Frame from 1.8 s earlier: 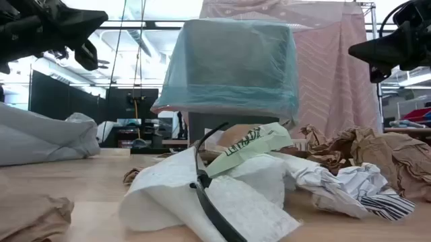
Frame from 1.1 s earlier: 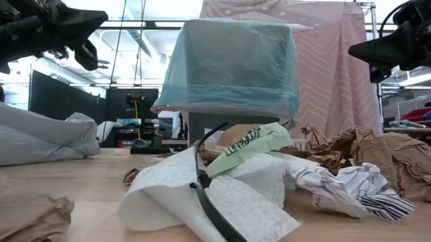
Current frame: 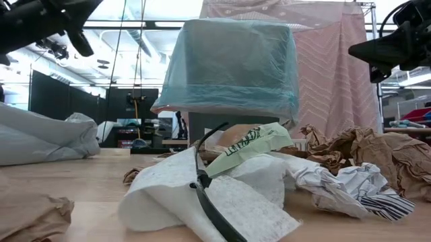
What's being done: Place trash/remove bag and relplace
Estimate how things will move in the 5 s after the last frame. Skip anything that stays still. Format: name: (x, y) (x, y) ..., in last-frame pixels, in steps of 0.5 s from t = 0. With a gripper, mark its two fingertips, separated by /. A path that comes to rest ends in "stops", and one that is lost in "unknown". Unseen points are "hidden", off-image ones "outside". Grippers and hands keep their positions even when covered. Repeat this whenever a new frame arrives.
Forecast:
robot's right gripper: (350, 51)/(350, 51) (349, 51)/(349, 52) outside outside outside outside outside outside/(359, 23) (366, 14)/(361, 42) (367, 13)/(365, 42) (367, 13)/(365, 42)

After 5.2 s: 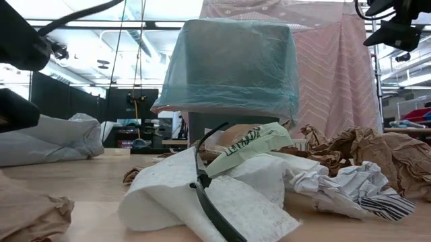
crumpled brown paper: hidden (62, 77) (181, 9) (207, 3) hidden hidden hidden hidden hidden hidden hidden
crumpled brown paper: (28, 212) (28, 212) (28, 212) (28, 212) (28, 212) (28, 212) (28, 212) (28, 212) (28, 212) (32, 222) (35, 168)
robot's left gripper: outside (76, 100)/(76, 99) (185, 16)/(185, 16) outside (228, 49)/(229, 47) outside outside outside (54, 76)/outside (41, 233)/outside (26, 169)/(23, 168)
robot's right gripper: (368, 18)/(366, 44) (362, 27)/(362, 47) (363, 30)/(362, 48) (357, 48)/(359, 63) (344, 46)/(348, 62) (339, 48)/(343, 67) (344, 61)/(346, 79) (350, 63)/(350, 82) (343, 63)/(347, 84) (339, 66)/(343, 87) (339, 64)/(344, 87)

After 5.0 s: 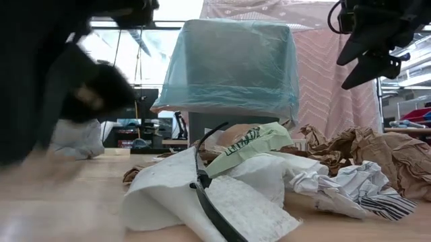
black zip tie: (203, 188) (203, 188) (203, 188) (203, 188) (203, 188) (203, 188) (203, 188) (203, 188) (177, 180) (251, 100) (243, 135)
brown cardboard piece: (236, 141) (236, 141) (236, 141) (236, 141) (236, 141) (236, 141) (236, 141) (236, 141) (242, 141) (256, 139) (227, 143)
white paper towel: (210, 195) (210, 195) (210, 195) (210, 195) (210, 195) (210, 195) (210, 195) (210, 195) (193, 192) (193, 192) (202, 191)
green printed wrapper: (252, 145) (252, 145) (252, 145) (252, 145) (252, 145) (252, 145) (252, 145) (252, 145) (244, 147) (240, 147) (249, 149)
robot's left gripper: (26, 169)/(23, 168) outside outside outside outside (196, 48)/(208, 26) (214, 98)/(229, 83) (216, 116)/(231, 104) (243, 126)/(247, 123) (279, 73)/(279, 73) (287, 10)/(287, 10)
robot's right gripper: (339, 64)/(344, 87) (335, 60)/(340, 83) (329, 61)/(335, 82) (328, 60)/(334, 81) (328, 60)/(334, 81) (325, 59)/(333, 80) (322, 59)/(329, 78) (322, 56)/(327, 76) (323, 56)/(328, 77) (324, 57)/(328, 76) (325, 59)/(328, 77)

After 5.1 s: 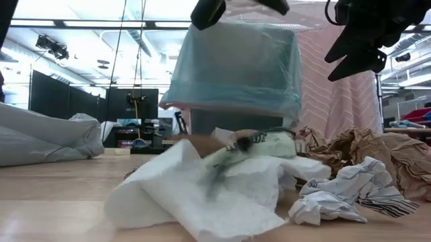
brown cardboard piece: (219, 144) (215, 143) (214, 143) (214, 143) (214, 143) (234, 140) (255, 138) (263, 136) stops
white paper towel: (205, 191) (205, 192) (205, 192) (205, 192) (205, 192) (199, 192) (193, 192) stops
green printed wrapper: (252, 149) (253, 149) (253, 149) (253, 149) (253, 149) (246, 149) (239, 149) stops
large crumpled brown paper: (391, 161) (391, 161) (391, 161) (391, 161) (391, 161) (395, 157) (398, 152) stops
robot's left gripper: (285, 14)/(286, 13) (253, 7)/outside (277, 11)/outside (328, 57)/(348, 38) (274, 104)/(291, 93) (275, 129)/(293, 120) (306, 127)/(308, 127) (303, 17)/(303, 17) outside outside outside
robot's right gripper: (327, 61)/(330, 78) (363, 85)/(337, 93) (359, 120)/(341, 125) (365, 128)/(347, 129) (362, 127)/(345, 128) (360, 126)/(344, 128) (359, 127)/(344, 128) (359, 131)/(347, 128) (361, 134)/(351, 129) (358, 133)/(350, 129) (351, 129)/(347, 128)

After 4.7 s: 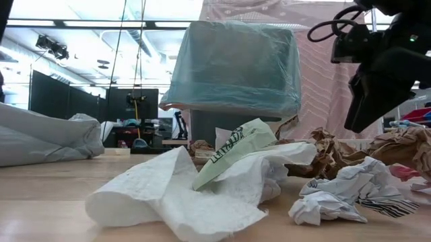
black zip tie: hidden hidden hidden (227, 19) (227, 25) hidden hidden (245, 32) stops
robot's left gripper: outside outside outside (232, 12)/(232, 12) (230, 13)/(231, 10) (234, 7)/outside (234, 4)/outside outside outside outside outside
robot's right gripper: (353, 130)/(347, 128) (351, 129)/(348, 129) (352, 128)/(349, 129) (351, 128)/(348, 129) (343, 122)/(340, 125) (340, 121)/(337, 123) (339, 121)/(337, 123) (340, 122)/(338, 124) (329, 106)/(328, 119) (294, 106)/(298, 135) (267, 94)/(277, 125)

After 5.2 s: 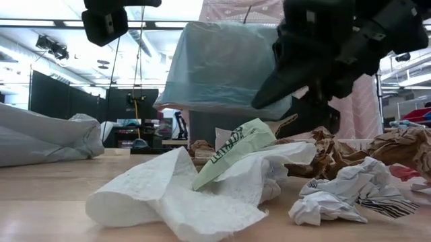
brown cardboard piece: (263, 136) (266, 108) (276, 38) (256, 6) (249, 14) hidden hidden hidden hidden hidden hidden
white paper towel: (191, 192) (206, 193) (243, 193) (257, 194) stops
green printed wrapper: (236, 149) (245, 150) (267, 150) (276, 151) stops
crumpled white striped paper: (352, 194) (355, 194) (362, 194) stops
large crumpled brown paper: (400, 151) (405, 157) (417, 175) (422, 182) (422, 182) (422, 182) (422, 182) (422, 182) (422, 182) (417, 170) (413, 146)
robot's left gripper: (159, 3)/outside (159, 3)/outside outside outside outside (171, 0)/outside (171, 2)/outside (166, 10)/outside (166, 11)/outside (164, 14)/outside (161, 20)/outside
robot's right gripper: (254, 105)/(265, 135) (256, 114)/(257, 115) (298, 50)/(298, 50) outside outside (260, 22)/(260, 22) outside/(254, 12) outside outside/(427, 73) outside outside

